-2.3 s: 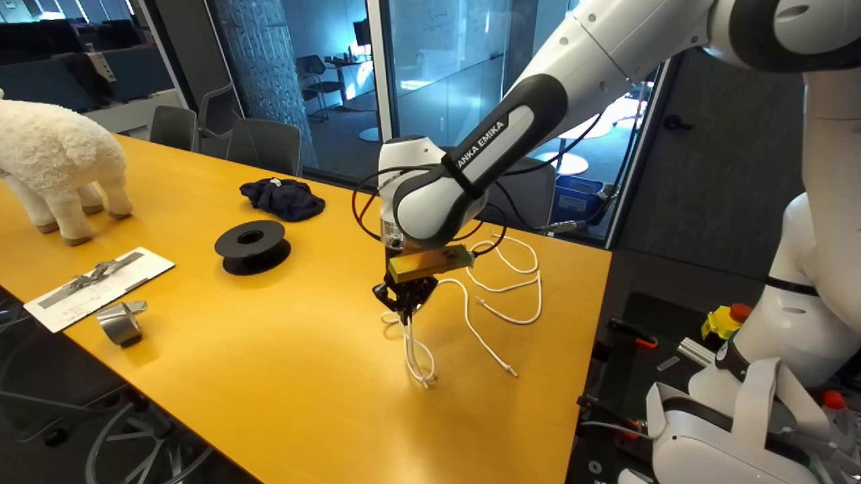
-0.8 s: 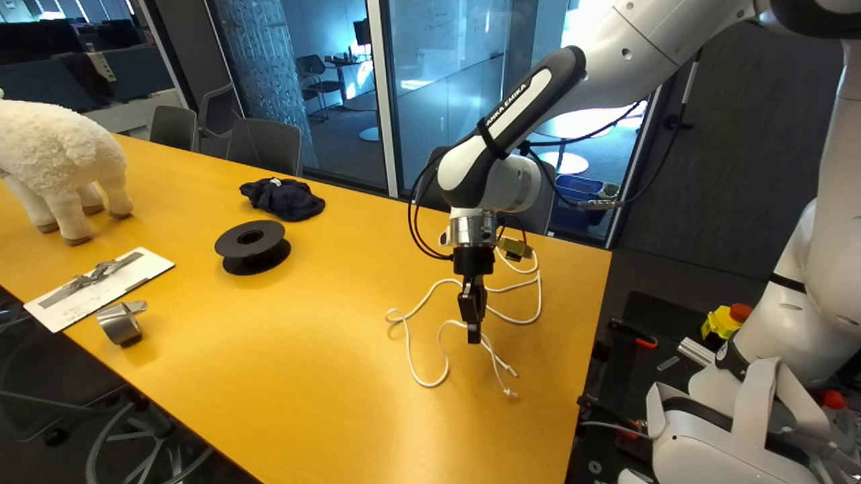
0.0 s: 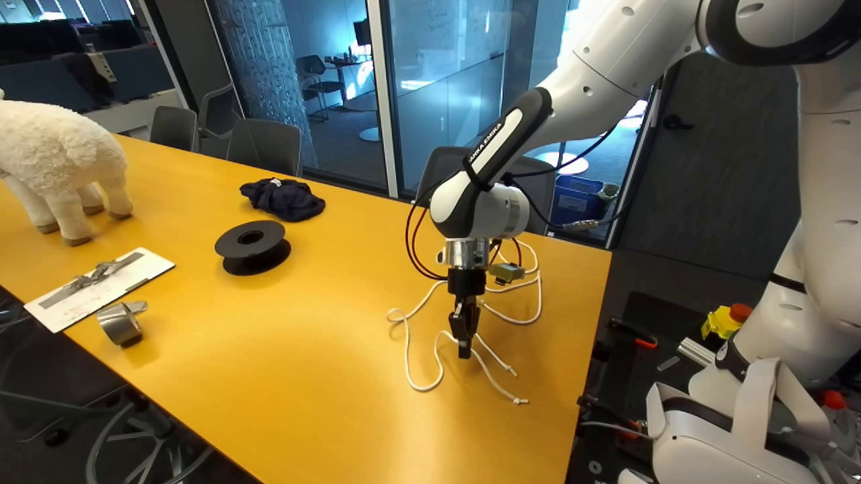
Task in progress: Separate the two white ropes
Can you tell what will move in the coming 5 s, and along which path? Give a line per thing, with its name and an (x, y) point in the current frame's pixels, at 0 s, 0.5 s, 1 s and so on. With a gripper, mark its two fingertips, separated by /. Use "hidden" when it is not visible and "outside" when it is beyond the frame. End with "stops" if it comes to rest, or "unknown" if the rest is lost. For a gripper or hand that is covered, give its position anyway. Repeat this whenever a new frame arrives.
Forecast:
gripper: (466, 358)/(466, 358) (461, 359)/(460, 361) (457, 345)/(446, 354) (447, 323)/(432, 342) (428, 309)/(417, 334) (412, 298)/(401, 323) (405, 302)/(394, 326) (400, 305)/(389, 330) (397, 304)/(386, 329) (397, 305)/(387, 328) (393, 315)/(389, 323)

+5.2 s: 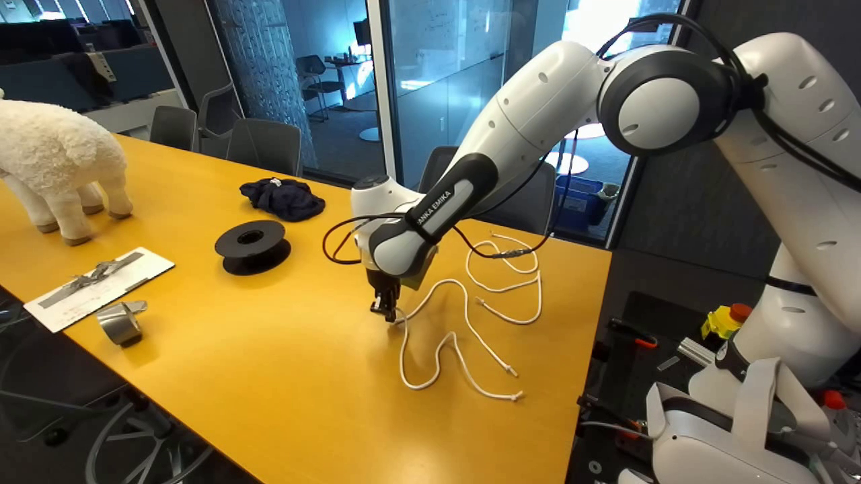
gripper: (392, 318)/(390, 321) (395, 313)/(394, 314) (405, 301)/(404, 302) (421, 293)/(419, 294) (429, 293)/(428, 294) (429, 293)/(428, 294) (428, 286)/(413, 294) (427, 275)/(398, 290) (429, 250)/(400, 272) (468, 238)/(441, 263) (528, 236)/(506, 263)

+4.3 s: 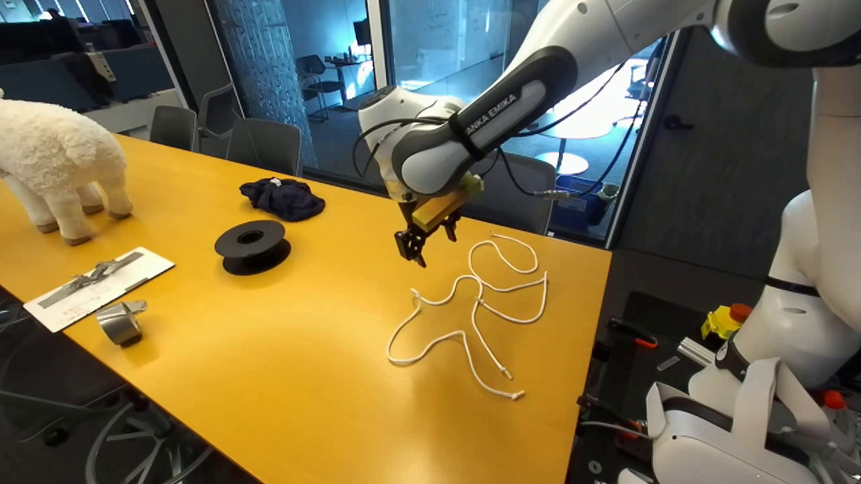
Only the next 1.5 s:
gripper: (451, 240)/(424, 264) (509, 238)/(485, 265) (551, 233)/(535, 259) (565, 237)/(557, 262)

